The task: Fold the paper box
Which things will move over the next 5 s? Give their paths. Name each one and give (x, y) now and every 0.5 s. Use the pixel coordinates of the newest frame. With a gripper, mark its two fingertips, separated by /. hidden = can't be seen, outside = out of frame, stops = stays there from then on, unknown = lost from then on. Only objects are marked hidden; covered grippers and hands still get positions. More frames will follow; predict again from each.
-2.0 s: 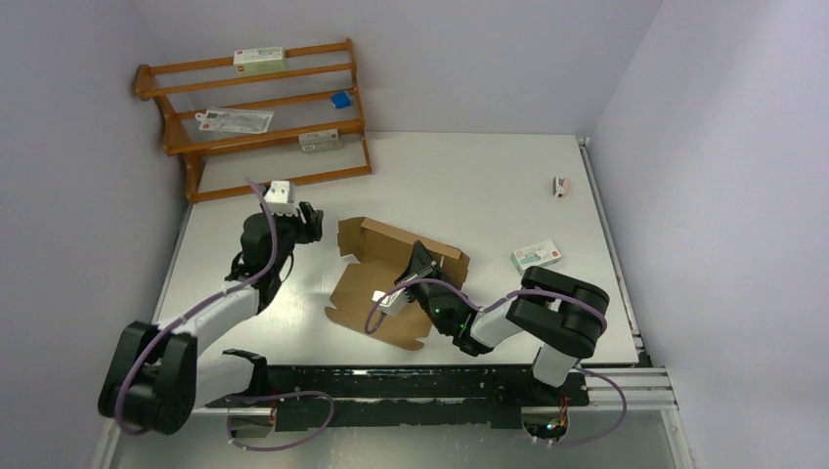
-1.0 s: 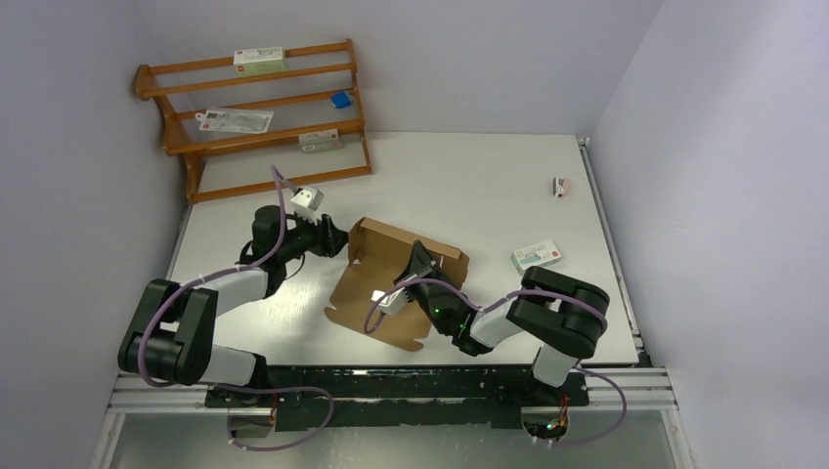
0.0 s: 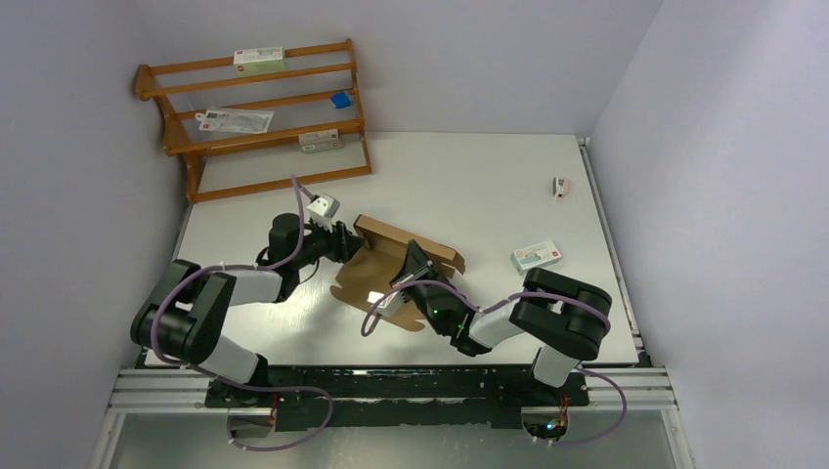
brown cardboard box: (395, 271) (392, 266) (388, 261) (385, 259) (385, 258) (385, 258) (387, 259) (379, 271) (375, 275) (372, 278) (370, 281)
robot's left gripper: (354, 234)/(365, 241) (355, 230)/(367, 236) (359, 216)/(370, 223) (363, 212)/(366, 214) (362, 210)/(365, 211) (360, 209)/(363, 210) (356, 210)/(360, 210) (346, 221)/(352, 220) (333, 238)/(347, 237) (340, 237)/(345, 236) (340, 238)/(347, 236)
robot's right gripper: (408, 242)/(408, 242) (406, 240)/(406, 240) (403, 233)/(403, 233) (401, 233)/(401, 233) (400, 232)/(400, 232) (400, 232)/(400, 232) (399, 231)/(399, 231) (393, 237)/(393, 237) (390, 247)/(390, 247) stops

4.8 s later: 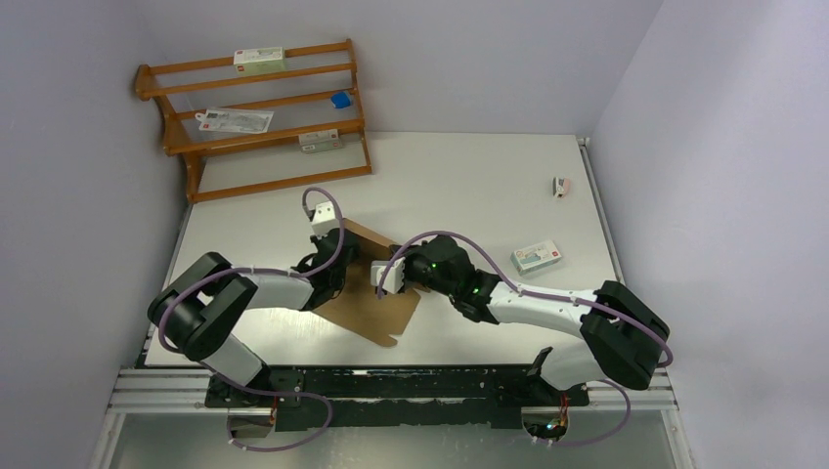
robot's left gripper: (341, 237)/(347, 235) (333, 242)/(343, 240) (321, 248)/(343, 244) (309, 250)/(339, 243) (306, 228)/(335, 220) (319, 230)/(339, 226) (328, 229)/(338, 227) (328, 232)/(337, 230) (328, 235)/(337, 233) (324, 244)/(331, 243) (321, 247)/(327, 245)
robot's right gripper: (388, 249)/(388, 249) (389, 250)/(389, 250) (390, 252)/(390, 250) (393, 261)/(394, 245) (398, 248)/(414, 222) (410, 248)/(436, 233) (408, 258)/(431, 248) (414, 260)/(432, 257) (410, 270)/(427, 268) (400, 252)/(415, 249) (394, 236)/(412, 236)

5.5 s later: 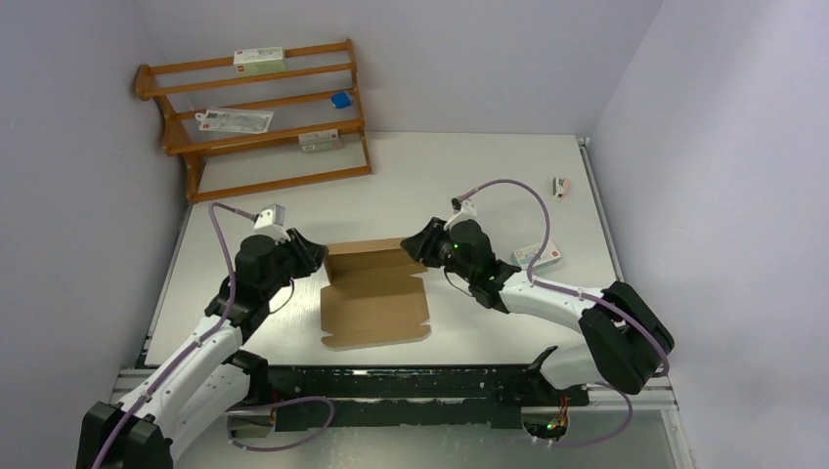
robot's right gripper: (403, 242)/(411, 243) (403, 244)/(410, 246) (415, 258)/(430, 256) (421, 274)/(437, 274) (415, 269)/(430, 270) (407, 267)/(414, 266) (394, 270)/(403, 267) (408, 271)/(426, 265) (434, 236)/(461, 226) (421, 234)/(436, 219) (416, 244)/(423, 233)

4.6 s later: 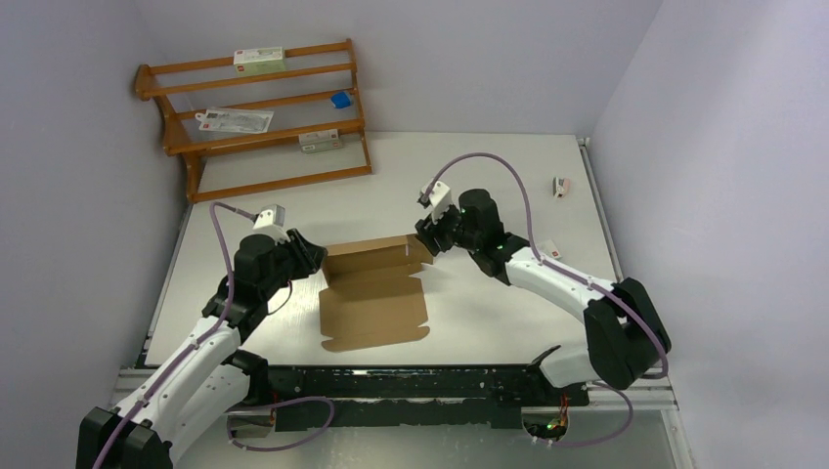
brown cardboard box: (374, 291) (374, 291) (372, 292) (370, 292) (365, 295) (360, 301) (353, 306) (351, 307) (360, 300) stops
robot's left gripper: (315, 251)/(324, 249) (315, 251)/(324, 249) (315, 250)/(323, 248) (315, 250)/(324, 248) (315, 250)/(323, 248) (314, 254)/(321, 252) (311, 253)/(319, 251) (309, 253)/(317, 251) (311, 253)/(319, 251) (312, 253)/(320, 252) (297, 230)/(320, 225)
robot's right gripper: (416, 235)/(429, 219) (416, 242)/(420, 237) (411, 249)/(413, 247) (410, 250)/(412, 248) (407, 260)/(411, 258) (397, 275)/(407, 267) (390, 291)/(401, 275) (391, 294)/(398, 277) (391, 278)/(401, 265) (391, 270)/(404, 257) (390, 267)/(412, 243)

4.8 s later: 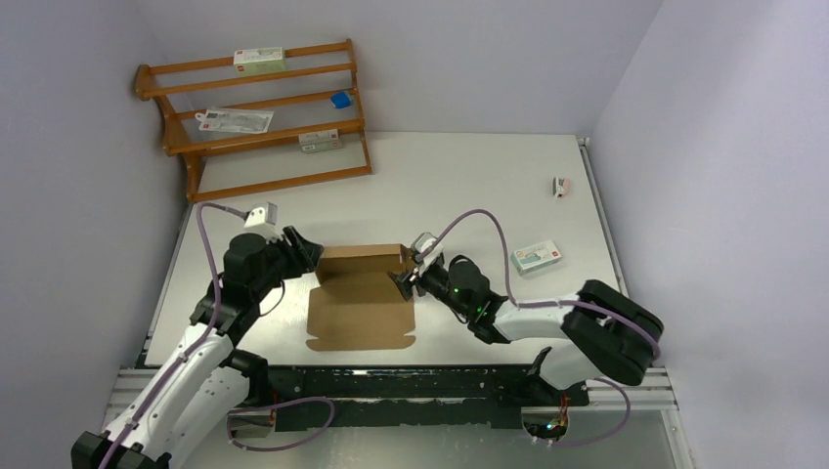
robot's left gripper: (304, 249)/(321, 246) (307, 218)/(332, 215) (314, 231)/(341, 229) (322, 241)/(347, 241) (319, 238)/(347, 238) (314, 230)/(347, 229) (317, 229)/(348, 227) (312, 229)/(343, 227) (302, 242)/(334, 240) (294, 262)/(327, 258) (300, 261)/(330, 257)
robot's right gripper: (387, 271)/(407, 250) (408, 253)/(432, 232) (423, 264)/(445, 250) (409, 285)/(426, 270) (416, 276)/(437, 263) (408, 297)/(431, 280) (406, 301)/(421, 290) (406, 275)/(413, 269) (400, 261)/(411, 249) (404, 266)/(417, 253) (397, 279)/(409, 265)

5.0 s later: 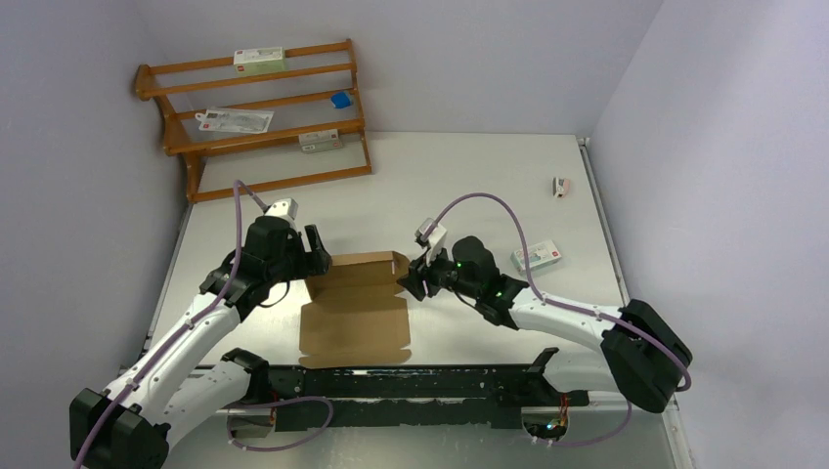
brown cardboard box: (355, 308) (355, 308) (352, 315) (350, 319) (350, 319) (351, 316) (351, 294) (348, 260) stops
robot's left gripper: (300, 261)/(329, 257) (301, 262)/(329, 257) (301, 262)/(329, 258) (302, 263)/(330, 259) (291, 253)/(325, 248) (293, 254)/(327, 249) (285, 239)/(322, 233) (285, 230)/(321, 221) (298, 222)/(327, 213) (303, 195)/(338, 193) (328, 212)/(362, 218)
robot's right gripper: (397, 279)/(409, 265) (423, 245)/(440, 233) (413, 270)/(427, 257) (406, 277)/(419, 264) (401, 286)/(420, 265) (406, 284)/(415, 275) (398, 251)/(398, 250) (397, 226)/(397, 226) (389, 213)/(390, 212) (385, 217)/(389, 208) (406, 205)/(416, 189)

